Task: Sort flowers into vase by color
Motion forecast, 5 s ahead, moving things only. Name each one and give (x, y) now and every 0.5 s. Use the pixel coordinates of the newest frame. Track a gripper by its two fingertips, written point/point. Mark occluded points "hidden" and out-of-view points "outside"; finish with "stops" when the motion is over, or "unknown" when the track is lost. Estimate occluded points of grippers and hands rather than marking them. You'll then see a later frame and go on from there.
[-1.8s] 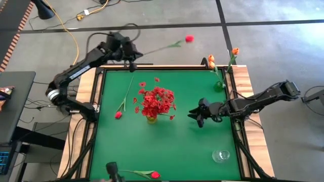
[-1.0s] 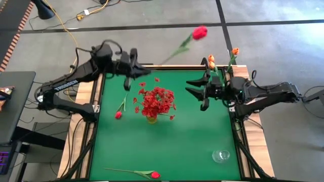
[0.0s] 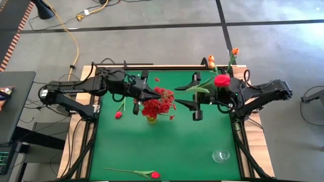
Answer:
red tulip: (197, 88) (199, 90) (201, 89) (210, 87) (216, 107) (222, 124) (229, 129) (228, 135) (226, 139) (224, 146) (224, 147)
robot's left gripper: (161, 97)/(161, 97) (161, 97)/(161, 97) (161, 96)/(161, 96) (152, 78)/(152, 84) (138, 66)/(139, 72) (144, 66)/(146, 73) (143, 60)/(146, 65) (142, 57)/(145, 62) (142, 57)/(145, 62) (142, 57)/(145, 63) (140, 61)/(143, 66)
robot's right gripper: (175, 99)/(175, 88) (175, 96)/(175, 90) (175, 93)/(175, 92) (186, 93)/(186, 93) (201, 126)/(200, 125) (217, 137)/(217, 137) (224, 140)/(224, 140) (222, 143)/(222, 142) (222, 147)/(222, 145) (226, 153)/(227, 148) (236, 155)/(237, 148)

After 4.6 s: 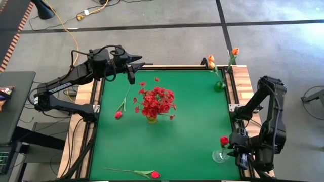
red tulip: (124, 100) (124, 100) (124, 100) (124, 100) (124, 100) (125, 100) (125, 95) (132, 64) (150, 63) (171, 72) (176, 77)
robot's left gripper: (142, 57)/(145, 63) (138, 61)/(141, 66) (126, 67)/(129, 69) (124, 81)/(128, 84) (123, 94)/(129, 97) (125, 96)/(129, 98) (127, 94)/(127, 94) (136, 62)/(136, 62) (135, 19)/(135, 19) (172, 58)/(172, 58) (180, 70)/(180, 70)
robot's right gripper: (228, 154)/(228, 148) (237, 153)/(238, 147) (233, 139)/(234, 134) (224, 126)/(225, 121) (223, 123)/(223, 118) (222, 121)/(223, 116) (222, 121)/(223, 116) (218, 111)/(219, 105) (212, 89)/(214, 82) (201, 77)/(203, 72) (186, 74)/(187, 71)

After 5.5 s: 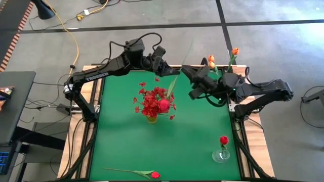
red tulip: (175, 79) (175, 79) (179, 78) (182, 77) (200, 85) (212, 93) (220, 102) (228, 111) (225, 113) (222, 116) (220, 120)
robot's left gripper: (179, 73)/(179, 73) (179, 73)/(179, 73) (178, 75)/(178, 74) (171, 53)/(170, 52) (146, 36)/(147, 39) (136, 60)/(138, 64) (130, 64)/(132, 66) (130, 64)/(133, 65) (130, 63)/(134, 65) (132, 65)/(136, 67) (132, 70)/(135, 72)
robot's right gripper: (182, 68)/(183, 65) (180, 68)/(180, 66) (179, 69)/(179, 69) (185, 67)/(185, 67) (197, 87)/(197, 87) (211, 101)/(211, 101) (226, 114)/(226, 114) (227, 123)/(227, 122) (219, 122)/(219, 122) (218, 121)/(218, 121) (224, 131)/(224, 131)

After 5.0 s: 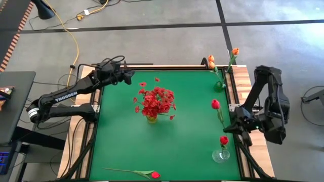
red tulip: (220, 120) (220, 126) (219, 132) (222, 136) (227, 136) (228, 139) stops
robot's left gripper: (132, 70)/(135, 72) (132, 71)/(135, 73) (133, 72)/(136, 75) (134, 73)/(137, 76) (134, 73)/(137, 75) (132, 73)/(135, 75) (129, 78)/(132, 78) (129, 86)/(131, 89) (114, 101)/(115, 104) (121, 112)/(122, 116) (125, 115)/(126, 120)
robot's right gripper: (224, 131)/(224, 131) (221, 137)/(221, 137) (220, 140)/(220, 140) (223, 143)/(223, 142) (228, 145)/(227, 143) (233, 148)/(232, 143) (242, 153)/(240, 145) (241, 157)/(242, 153) (224, 171)/(226, 168) (221, 168)/(224, 165) (235, 169)/(237, 165)

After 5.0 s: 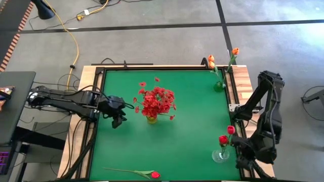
red tulip: (136, 173) (136, 173) (136, 173) (136, 173) (136, 173) (136, 171) (137, 169) (156, 147) (186, 128) (206, 116) (205, 103)
robot's left gripper: (125, 115)/(126, 120) (125, 114)/(127, 118) (123, 120)/(124, 123) (117, 135)/(116, 140) (122, 159)/(120, 164) (132, 170)/(130, 175) (131, 170)/(130, 171) (150, 146)/(150, 146) (177, 125)/(177, 125) (203, 117)/(203, 117) (197, 111)/(197, 111)
robot's right gripper: (237, 169)/(239, 165) (250, 153)/(252, 149) (233, 120)/(235, 117) (216, 101)/(218, 100) (210, 100)/(213, 99) (211, 103)/(214, 101) (214, 103)/(216, 101) (215, 99)/(217, 97) (214, 104)/(214, 99) (221, 107)/(218, 101) (215, 108)/(212, 102)

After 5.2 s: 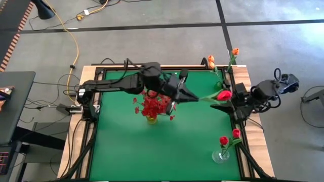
red tulip: (205, 99) (209, 83) (212, 80) (211, 83) (209, 86) (210, 85) (210, 82) (226, 80) (243, 102) (238, 124) (243, 130)
robot's left gripper: (197, 102)/(197, 102) (202, 83)/(202, 83) (203, 82)/(203, 82) (203, 88)/(203, 88) (201, 89)/(201, 89) (202, 87)/(202, 87) (202, 85)/(202, 85) (200, 78)/(200, 83) (185, 64)/(186, 70) (177, 71)/(177, 77) (175, 70)/(176, 76)
robot's right gripper: (211, 106)/(209, 99) (214, 106)/(212, 99) (214, 101)/(213, 93) (207, 90)/(207, 83) (202, 88)/(202, 81) (202, 88)/(202, 82) (203, 87)/(203, 82) (215, 82)/(215, 81) (234, 111)/(233, 110) (238, 134)/(238, 134) (243, 143)/(242, 142)

